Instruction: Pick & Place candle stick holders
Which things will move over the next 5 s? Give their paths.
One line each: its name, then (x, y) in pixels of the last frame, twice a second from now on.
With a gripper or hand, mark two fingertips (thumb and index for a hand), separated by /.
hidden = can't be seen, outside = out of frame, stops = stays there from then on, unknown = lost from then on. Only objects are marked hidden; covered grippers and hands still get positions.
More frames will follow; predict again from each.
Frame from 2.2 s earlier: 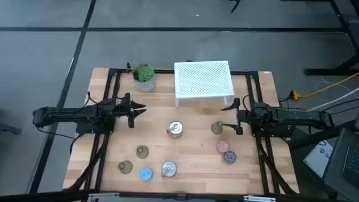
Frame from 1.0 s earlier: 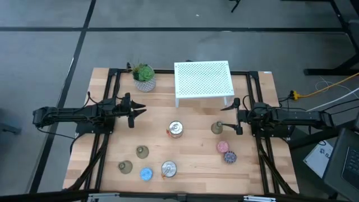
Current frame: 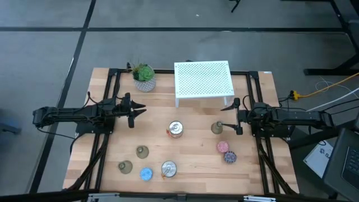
green glass candlestick holder: (217, 128) (217, 128) (217, 128) (217, 128) (217, 128) (217, 128) (217, 128) hidden hidden hidden (227, 103)
robot's right gripper: (221, 124)/(221, 111) (225, 133)/(221, 119) (227, 150)/(219, 137) (218, 162)/(208, 149) (221, 144)/(218, 131) (223, 135)/(221, 122) (222, 135)/(220, 124) (221, 131)/(221, 128) (222, 131)/(221, 129) (226, 123)/(226, 122) (233, 98)/(233, 97)

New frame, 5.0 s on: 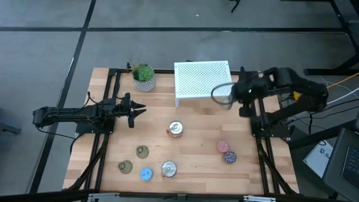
green glass candlestick holder: (227, 103) (226, 82) (224, 68) (223, 68) (222, 67) stops
human hand: outside outside (261, 200)/(261, 195) (259, 197)/(259, 191) (257, 193)/(257, 186) (256, 191)/(256, 183) (256, 190)/(255, 182) (256, 189)/(256, 181) (257, 189)/(257, 182) (257, 191)/(257, 185) outside
robot's right gripper: (233, 98)/(233, 97) (234, 71)/(234, 70) (227, 64)/(227, 63) (226, 60)/(226, 59) (224, 61)/(225, 60) (223, 62)/(224, 61) (224, 62)/(224, 60) (224, 63)/(224, 61) (223, 64)/(224, 59) (220, 62)/(222, 56) (208, 83)/(208, 77)

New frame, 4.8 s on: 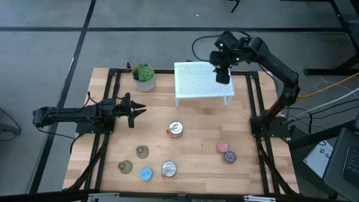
green glass candlestick holder: (142, 151) (142, 151) (142, 151) (142, 151) (142, 151) (142, 151) (144, 150) (153, 145) (160, 139) (160, 132) (168, 130)
robot's left gripper: (146, 107)/(147, 110) (146, 107)/(147, 110) (146, 105)/(147, 109) (146, 118)/(145, 122) (140, 147)/(135, 153) (139, 151)/(135, 156) (140, 148)/(139, 149) (146, 141)/(146, 142) (155, 138)/(155, 139) (151, 129)/(151, 129) (164, 126)/(164, 127)
robot's right gripper: (214, 72)/(215, 66) (202, 97)/(200, 91) (197, 108)/(195, 102) (194, 115)/(192, 108) (186, 126)/(184, 120) (177, 134)/(176, 128) (177, 143)/(175, 137) (177, 138)/(174, 131) (168, 129)/(164, 123) (180, 125)/(176, 120) (193, 117)/(191, 111)

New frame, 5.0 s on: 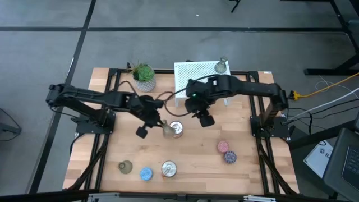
green glass candlestick holder: (168, 130) (180, 131) (184, 133) (182, 137) (181, 138) (181, 138) (181, 138) (181, 138) (181, 138) (184, 137) (187, 136)
robot's left gripper: (164, 126)/(164, 127) (178, 130)/(178, 131) (181, 132)/(181, 133) (180, 136)/(179, 137) (181, 134)/(179, 138) (169, 127)/(168, 131) (161, 122)/(160, 127) (158, 121)/(157, 125) stops
robot's right gripper: (193, 117)/(191, 111) (205, 112)/(203, 106) (207, 112)/(205, 106) (207, 113)/(205, 107) (210, 119)/(208, 112) (209, 128)/(207, 122) (190, 137)/(189, 131) (184, 142)/(182, 136) (183, 141)/(180, 136) (187, 137)/(185, 134) (190, 135)/(189, 133)

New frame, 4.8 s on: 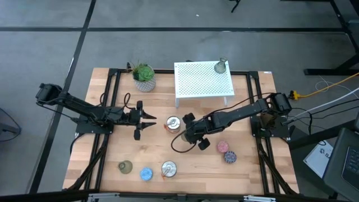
green glass candlestick holder: (187, 136) hidden (200, 131) (214, 110) (219, 92) (224, 81) (224, 75) stops
robot's right gripper: (189, 135)/(188, 133) (195, 135)/(194, 133) (203, 129)/(202, 128) (216, 108)/(216, 107) (224, 89)/(225, 87) (230, 78)/(230, 77) (229, 72)/(230, 71) (227, 73)/(228, 72) (226, 73)/(226, 72) (225, 74)/(226, 71) (223, 72)/(226, 67)

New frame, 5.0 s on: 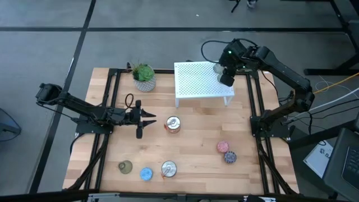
green glass candlestick holder: (125, 167) (125, 167) (125, 167) (125, 167) (125, 167) (125, 167) (132, 157) (145, 143) (159, 132) (165, 137) (163, 136)
robot's left gripper: (156, 117)/(157, 121) (159, 123)/(158, 128) (144, 146)/(140, 151) (125, 162)/(122, 167) (120, 168)/(117, 173) (122, 167)/(120, 172) (130, 157)/(129, 158) (145, 136)/(144, 138) (157, 128)/(157, 129) (163, 135)/(163, 137) (164, 135)/(163, 140)
robot's right gripper: (223, 72)/(226, 67) (209, 84)/(211, 79) (195, 111)/(194, 106) (185, 129)/(183, 123) (181, 135)/(180, 129) (177, 140)/(175, 133) (178, 140)/(176, 134) (181, 134)/(179, 128) (180, 123)/(178, 117) (181, 126)/(179, 121) (181, 133)/(178, 127)

